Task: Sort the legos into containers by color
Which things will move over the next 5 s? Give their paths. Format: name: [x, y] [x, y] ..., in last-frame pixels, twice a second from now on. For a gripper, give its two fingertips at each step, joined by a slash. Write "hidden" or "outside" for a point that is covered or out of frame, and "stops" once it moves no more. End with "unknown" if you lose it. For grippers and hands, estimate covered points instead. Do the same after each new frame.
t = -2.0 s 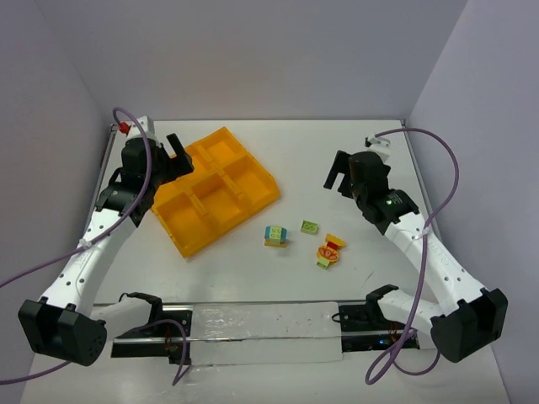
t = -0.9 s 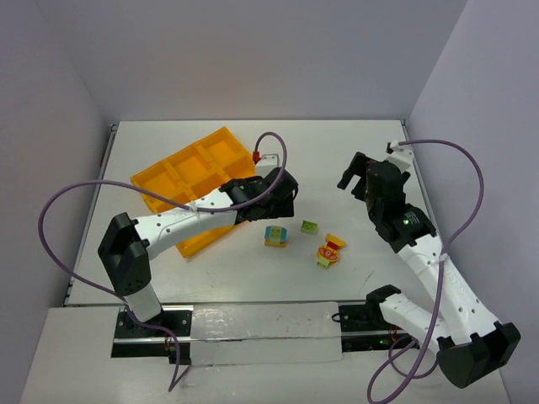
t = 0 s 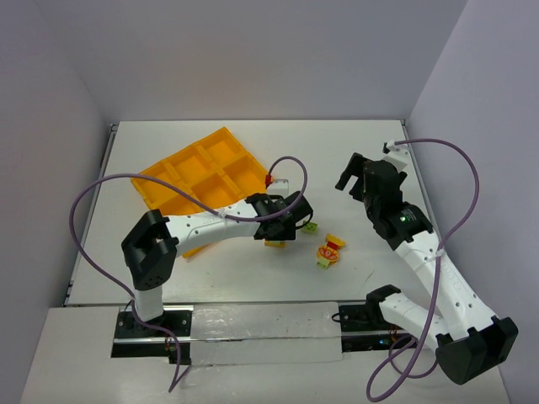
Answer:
lime green square brick: hidden hidden hidden hidden hidden hidden hidden [264, 190] [248, 180] [235, 174] [245, 178]
teal rounded brick: hidden hidden [272, 212] [269, 194] [271, 197] [270, 196] [270, 196] [269, 196] [296, 187] [323, 179] [316, 179]
yellow flat brick: [275, 242] [274, 242] [276, 221] hidden hidden hidden hidden hidden hidden [318, 194] [312, 195]
robot's left gripper: [264, 234]/[285, 234] [268, 233]/[279, 233] [262, 212]/[273, 213] [259, 196]/[267, 197] [262, 195]/[269, 197] [261, 194]/[268, 195] [260, 193]/[267, 194] [258, 189]/[266, 190] [233, 166]/[242, 165] [230, 174]/[239, 172] [230, 169]/[257, 165]
robot's right gripper: [344, 174]/[373, 185] [343, 175]/[371, 186] [331, 178]/[360, 184] [296, 208]/[317, 190] [273, 211]/[290, 188] [267, 205]/[282, 186] [264, 201]/[274, 189] [266, 201]/[274, 193] [286, 196]/[296, 190] [316, 182]/[328, 180] [313, 187]/[324, 185]

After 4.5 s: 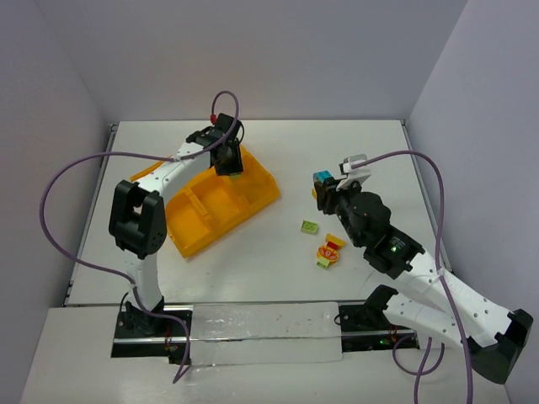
lime green square brick: [235, 174] [245, 178] [253, 181] stops
teal rounded brick: [323, 179] [316, 179] [308, 178] [294, 172] [281, 165] [275, 163] stops
yellow flat brick: [318, 194] [312, 195] [305, 195] [294, 191] [283, 186] [278, 185] stops
robot's left gripper: [230, 174]/[239, 172] [230, 169]/[257, 165] [228, 163]/[253, 161] [224, 163]/[247, 163] [223, 161]/[242, 165] [237, 175]/[243, 185] [239, 174]/[241, 187] [240, 173]/[241, 186] [240, 171]/[240, 185] [242, 171]/[242, 184] [249, 172]/[243, 184]
robot's right gripper: [316, 182]/[328, 180] [313, 187]/[324, 185] [300, 182]/[311, 178] [274, 170]/[282, 166] [270, 167]/[277, 164] [270, 167]/[276, 164] [269, 166]/[274, 163] stops

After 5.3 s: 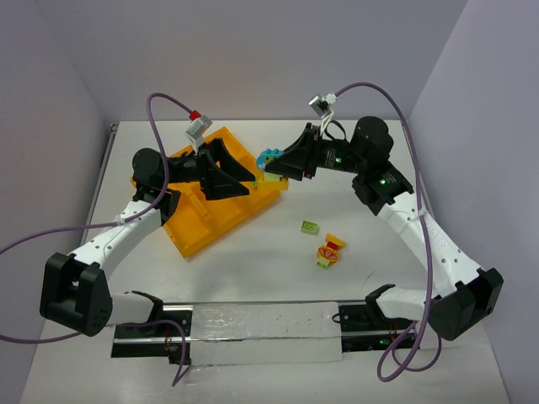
teal rounded brick: [269, 160] [261, 162] [258, 162] [259, 163] [277, 141] [335, 135] [321, 140] [311, 145] [293, 156] [273, 165] [261, 166]
pale green small brick: [272, 176] [265, 177] [261, 178] [262, 177] [276, 157] [326, 149] [315, 154] [306, 158] [291, 169] [274, 180] [263, 182]
yellow flat brick: [273, 184] [266, 185] [263, 186] [263, 187] [262, 192] [227, 175] hidden hidden [225, 216] stops
robot's left gripper: [255, 177]/[249, 189] [261, 180]/[254, 192] [260, 182]/[258, 187] [261, 183]/[259, 188] [261, 191]/[260, 195] [222, 177]/[230, 176] [204, 194]/[214, 191] [201, 198]/[223, 192] [213, 165]/[231, 164] [250, 181]/[251, 189] [253, 180]/[249, 191]
robot's right gripper: [265, 166]/[267, 162] [255, 167]/[257, 163] [253, 169]/[255, 165] [254, 167]/[257, 164] [269, 144]/[274, 140] [324, 136]/[335, 136] [312, 143]/[322, 143] [310, 144]/[320, 144] [293, 155]/[302, 154] [265, 172]/[267, 168] [257, 171]/[258, 167]

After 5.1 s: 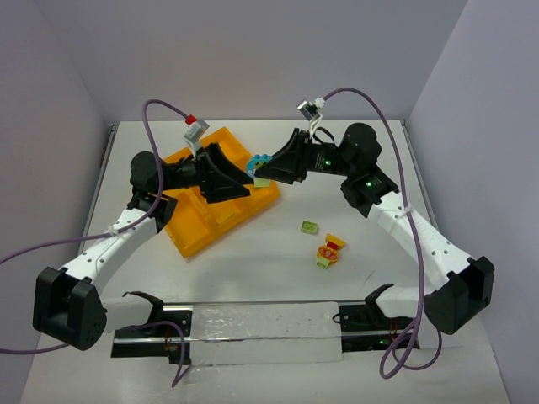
teal rounded brick: [260, 166] [250, 166] [248, 163] [255, 157] [290, 137] [316, 134] [319, 141] [280, 161] [196, 199] [186, 218] [175, 220]
pale green small brick: [262, 182] [253, 181] [253, 178] [253, 174] [256, 162] [253, 169] [257, 186] [260, 193] hidden hidden [260, 193]
robot's left gripper: [253, 179]/[250, 190] [256, 175]/[253, 185] [256, 176]/[255, 180] [256, 178]/[255, 182] [257, 176]/[260, 178] [248, 171]/[256, 169] [238, 177]/[260, 170] [190, 148]/[216, 137] [117, 139]/[143, 119] [118, 151]/[144, 130] [132, 156]/[157, 137]
robot's right gripper: [255, 171]/[256, 167] [245, 172]/[247, 169] [244, 168]/[246, 165] [246, 158]/[248, 156] [267, 131]/[273, 132] [318, 136]/[327, 138] [312, 143]/[321, 144] [271, 167]/[280, 166] [192, 203]/[201, 197] [167, 218]/[185, 204] [239, 189]/[265, 179]

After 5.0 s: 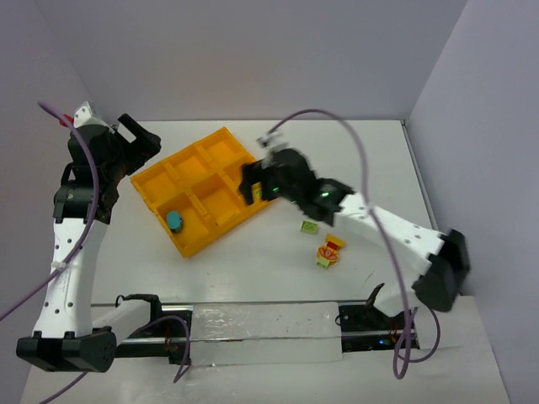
lime green rectangular brick: [310, 227] [310, 227] [309, 227] [307, 228] [307, 229] hidden [250, 194] stops
orange round brick with green base: [327, 257] [327, 257] [327, 257] [327, 257] [327, 257] [327, 257] [327, 257] [327, 257] [327, 257] [322, 253] [316, 248]
robot's left gripper: [133, 156]/[158, 137] [155, 156]/[182, 141] [154, 154]/[181, 140] [154, 154]/[181, 140] [153, 154]/[180, 140] [146, 150]/[175, 137] stops
robot's right gripper: [240, 189]/[266, 179] [300, 211]/[322, 211] [293, 226]/[319, 228] [295, 224]/[318, 229] [297, 220]/[312, 223] [267, 167]/[282, 170] [236, 166]/[263, 167] [308, 194]/[335, 201] [325, 244]/[349, 254] [318, 243]/[335, 250] [311, 236]/[331, 245]

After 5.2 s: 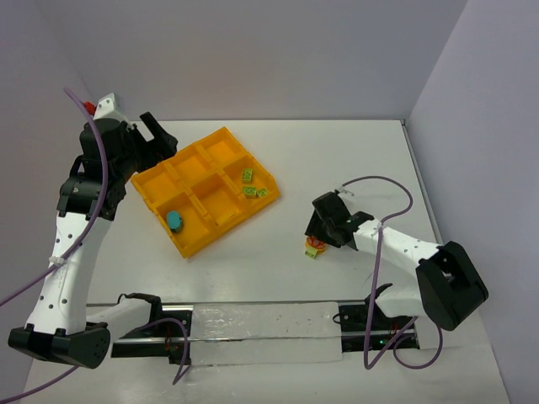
orange round brick with green base: [314, 247] [313, 246] [312, 243] [310, 238] [296, 226] [290, 216] [288, 212] [289, 214] [289, 219] [272, 215] [249, 197]
red and yellow brick piece: hidden hidden hidden [312, 222] [297, 210] [290, 200] [288, 196] [288, 195] [293, 194] [306, 203] [308, 220]
robot's left gripper: [146, 152]/[175, 139] [147, 154]/[176, 140] [148, 154]/[177, 141] [172, 161]/[198, 150] [233, 188]/[255, 185] [265, 223]/[280, 222] [275, 216]/[291, 215] [283, 211]/[290, 210] [285, 211]/[291, 211] [269, 217]/[276, 218] [243, 182]/[250, 179]
robot's right gripper: [309, 232]/[326, 239] [308, 228]/[328, 235] [310, 232]/[323, 236] [307, 220]/[316, 223] [293, 211]/[302, 214] [285, 198]/[294, 201] [285, 196]/[294, 199] [285, 195]/[294, 198] [287, 195]/[295, 198] [309, 207]/[318, 210] [298, 207]/[321, 213]

